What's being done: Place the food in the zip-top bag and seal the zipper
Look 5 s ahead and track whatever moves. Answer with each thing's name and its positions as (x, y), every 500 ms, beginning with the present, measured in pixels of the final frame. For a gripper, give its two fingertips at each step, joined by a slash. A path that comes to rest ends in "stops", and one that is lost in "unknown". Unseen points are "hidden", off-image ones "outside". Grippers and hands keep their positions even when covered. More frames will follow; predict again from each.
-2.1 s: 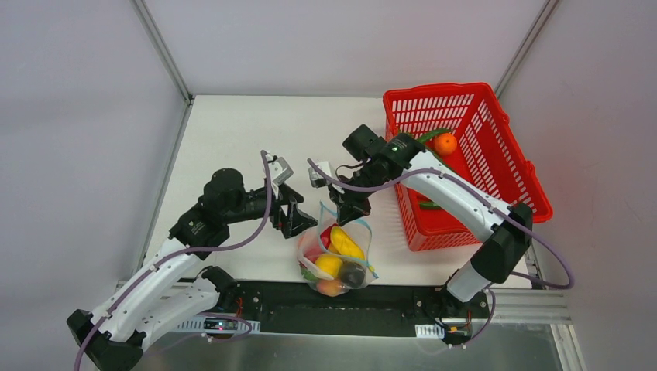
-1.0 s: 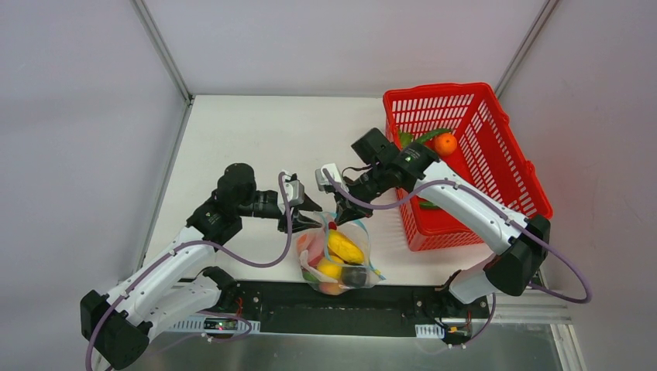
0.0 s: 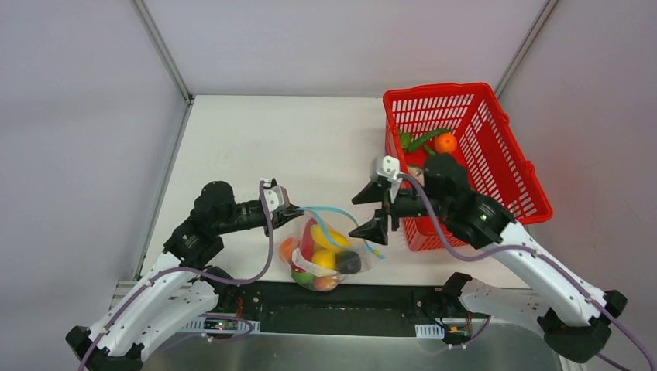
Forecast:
robot's left gripper: (305, 211)/(305, 211) (297, 211)/(297, 211) (293, 211)/(293, 211) (292, 210)/(292, 210) (292, 209)/(292, 209) (291, 208)/(291, 208) (291, 208)/(291, 208) (271, 188)/(290, 215) (304, 188)/(311, 223) (339, 204)/(340, 234) (353, 212)/(354, 226)
robot's right gripper: (348, 233)/(351, 203) (359, 254)/(366, 233) (356, 258)/(364, 241) (357, 257)/(360, 249) (356, 248)/(357, 247) (356, 251)/(357, 247) (357, 249)/(357, 249) (353, 246)/(353, 246) (348, 237)/(348, 237) stops

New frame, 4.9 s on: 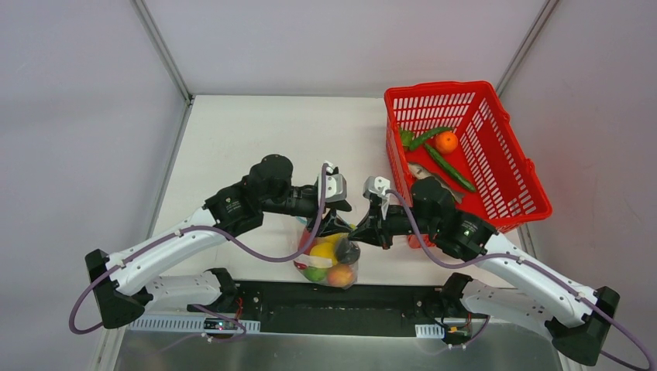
robot's left gripper: (352, 211)/(353, 228) (355, 220)/(355, 229) (356, 230)/(356, 231) (351, 227)/(351, 228) (339, 228)/(339, 228) (329, 229)/(329, 230) (337, 233)/(337, 233) (331, 229)/(331, 230) (312, 229)/(312, 229) (303, 226)/(304, 226) (314, 229)/(314, 230)
robot's right gripper: (347, 237)/(347, 237) (348, 237)/(348, 237) (349, 237)/(349, 237) (348, 234)/(348, 234) (349, 234)/(349, 234) (347, 237)/(349, 231) (341, 235)/(343, 224) (343, 229)/(343, 229) (347, 225)/(347, 225) (346, 223)/(346, 223) (333, 234)/(337, 212)

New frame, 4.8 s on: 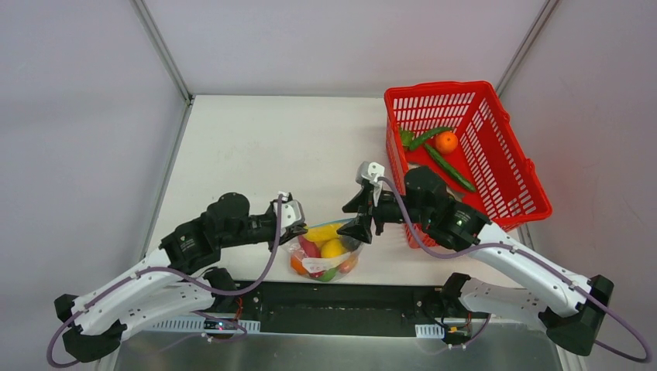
clear zip-top bag of toy food: (324, 251) (328, 253) (329, 251) (330, 248) (332, 247) (332, 237) (331, 213) (326, 219) (322, 254) stops
robot's left gripper: (308, 228)/(308, 229) (315, 231)/(315, 232) (308, 226)/(309, 226) (296, 225)/(297, 225) (285, 225)/(285, 226) (271, 206)/(290, 233) (249, 190)/(278, 208) (225, 191)/(257, 200) (236, 190)/(269, 200) (234, 192)/(266, 197) (227, 199)/(259, 195)
robot's right gripper: (337, 230)/(342, 211) (331, 235)/(333, 221) (331, 225)/(331, 225) (335, 222)/(335, 222) (335, 221)/(335, 221) (336, 219)/(336, 219) (331, 170)/(331, 170) (314, 240)/(318, 228) (317, 234)/(326, 213) (316, 251)/(325, 239) (325, 217)/(345, 198)

